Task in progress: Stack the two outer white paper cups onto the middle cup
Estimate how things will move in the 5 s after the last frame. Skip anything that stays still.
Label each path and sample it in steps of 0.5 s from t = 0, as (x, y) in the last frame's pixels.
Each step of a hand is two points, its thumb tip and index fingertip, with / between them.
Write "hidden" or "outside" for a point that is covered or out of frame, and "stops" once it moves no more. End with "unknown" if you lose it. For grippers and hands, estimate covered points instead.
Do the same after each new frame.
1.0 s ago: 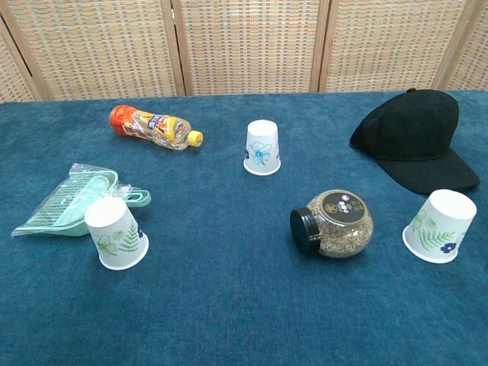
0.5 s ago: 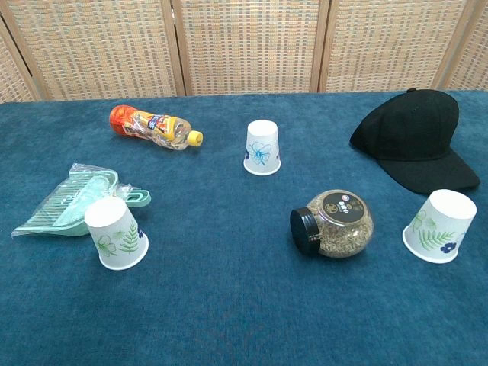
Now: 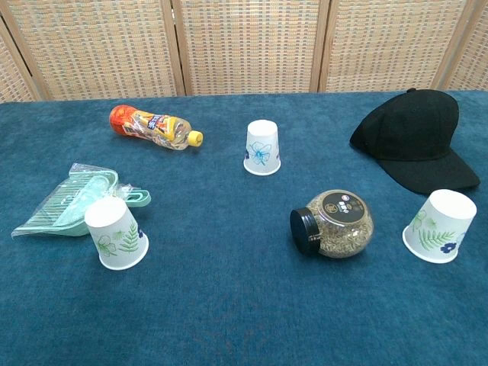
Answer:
white paper cup with leaf print: (440, 226) (440, 226) (440, 226) (440, 226) (442, 229) (435, 196) (379, 130) (300, 104) (263, 106) (252, 115) (260, 131)
right robot hand: outside outside (486, 191)/(480, 124) (473, 230)/(427, 164) (463, 237)/(433, 189) (451, 206)/(429, 162) (395, 139)/(375, 96) (313, 111)/(297, 71) (272, 112)/(258, 75) (259, 117)/(246, 83) (267, 123)/(250, 88)

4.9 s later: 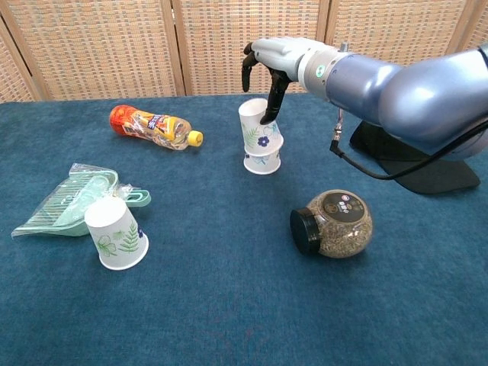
white paper cup with leaf print: (260, 128) (262, 143) stops
white paper cup with leaf print: (116, 234) (116, 234) (116, 234) (116, 234) (116, 234) (116, 234) (114, 236) (116, 230) (143, 172) (196, 108) (239, 106)
left robot hand: outside outside outside outside (10, 206)/(34, 155) (53, 225)/(98, 176) (77, 236)/(113, 195) (93, 232)/(122, 197) (123, 172)/(147, 138) (180, 109)/(197, 75) (226, 107)/(241, 75)
right robot hand: (262, 122)/(246, 90) (288, 125)/(266, 82) (411, 147)/(384, 85) outside outside outside outside outside outside outside outside

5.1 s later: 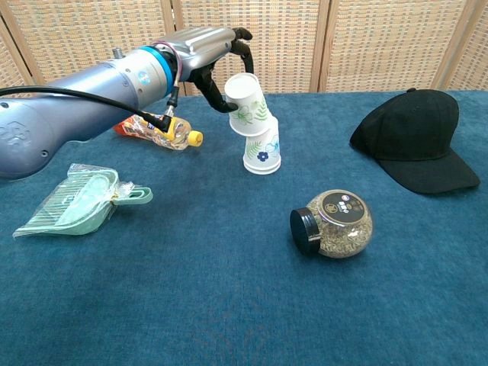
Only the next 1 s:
white paper cup with leaf print: (248, 105) (260, 122) (262, 139)
left robot hand: (236, 107)/(250, 75) (246, 120)/(255, 84) (198, 126)/(223, 46)

